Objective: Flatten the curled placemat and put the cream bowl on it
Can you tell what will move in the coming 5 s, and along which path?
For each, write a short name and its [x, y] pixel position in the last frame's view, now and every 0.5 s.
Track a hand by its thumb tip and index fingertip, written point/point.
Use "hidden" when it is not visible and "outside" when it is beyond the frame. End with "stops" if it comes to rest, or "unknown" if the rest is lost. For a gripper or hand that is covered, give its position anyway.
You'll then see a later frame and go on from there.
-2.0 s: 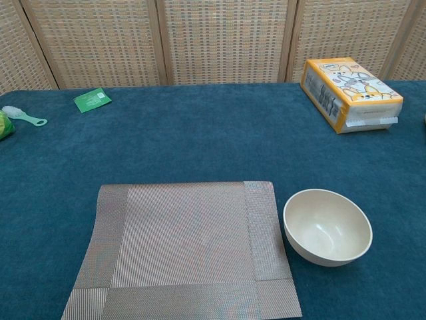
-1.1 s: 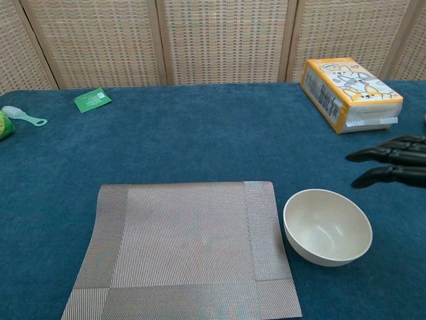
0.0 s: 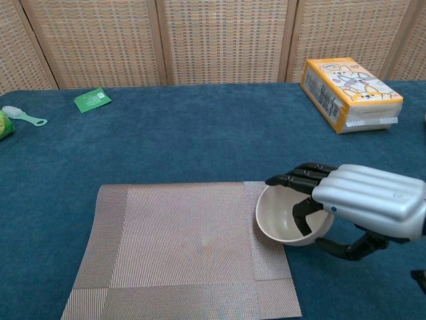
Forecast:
cream bowl: [295, 211] [299, 137] [364, 118] [388, 132] [397, 142] stops
left robot hand: outside outside outside outside outside outside [13, 242]/[49, 179] [40, 303]/[91, 265] [52, 318]/[101, 288] [59, 319]/[110, 294] [75, 319]/[126, 295]
right robot hand: [317, 241]/[307, 233] [336, 133]/[324, 127] [396, 115]/[387, 107] [419, 136]/[406, 115] [425, 150]/[406, 108] outside outside outside outside outside outside

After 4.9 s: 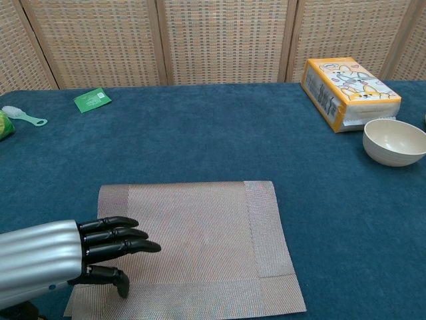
grey-brown woven placemat: [187, 251] [188, 251] [184, 251] [186, 218] [174, 190] [169, 206] [170, 211] stops
left robot hand: [72, 319]/[124, 296] [89, 315]/[132, 290] [112, 285]/[130, 280] [131, 173]/[140, 161] [122, 101]/[122, 84] [54, 80]/[35, 23] outside outside outside outside outside
right robot hand: outside outside outside outside outside outside [425, 190]/[363, 117] [367, 243]/[282, 171] [321, 258]/[238, 203] [302, 266]/[225, 219] [285, 264]/[213, 219]

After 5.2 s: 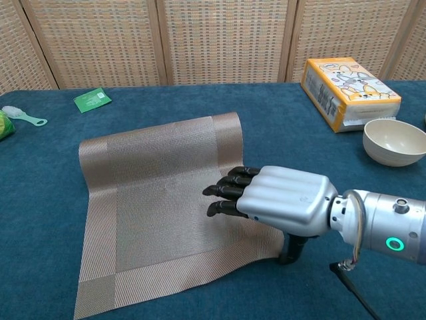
grey-brown woven placemat: [169, 211] [170, 218] [211, 232] [273, 212] [294, 196] stops
left robot hand: outside outside outside outside outside outside outside [59, 183]/[99, 130] [106, 203]/[143, 163] [126, 209]/[162, 174] [137, 212]/[173, 178]
right robot hand: [280, 260]/[209, 215] [248, 231]/[224, 220] [294, 223]/[284, 224] [336, 167]/[327, 165] [386, 97]/[368, 84] [422, 111]/[405, 72] outside outside outside outside outside

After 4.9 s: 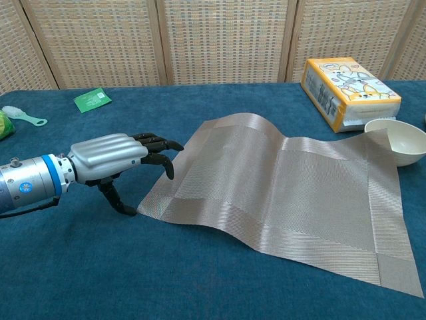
grey-brown woven placemat: [291, 197] [294, 195] [301, 192] [299, 193] [296, 193] [262, 211] [218, 230] [210, 234] [201, 239] [187, 243] [187, 243]
left robot hand: [135, 213]/[171, 178] [146, 207]/[180, 179] [165, 187]/[189, 177] [165, 189]/[177, 183] [157, 177]/[162, 179] [116, 204]/[121, 206] [65, 253]/[70, 256] [54, 265]/[59, 269] [41, 273]/[47, 276] [17, 299]/[53, 272] [0, 147]/[42, 81]

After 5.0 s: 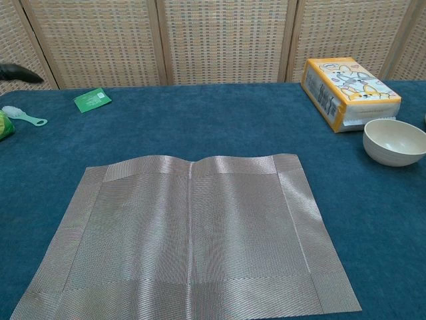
cream bowl: [395, 142] [395, 142] [395, 142] [390, 136] [367, 118] [311, 85] [196, 147] [146, 191] [166, 207] [182, 215] [182, 214]
right robot hand: outside [425, 173]/[407, 113] [413, 172]/[393, 133] [396, 156]/[390, 142] [382, 134]/[380, 122] [337, 103]/[333, 88] [230, 163]/[222, 151] [177, 207]/[169, 196] [198, 227]/[185, 216] [246, 237]/[173, 172] [333, 192]/[254, 135]

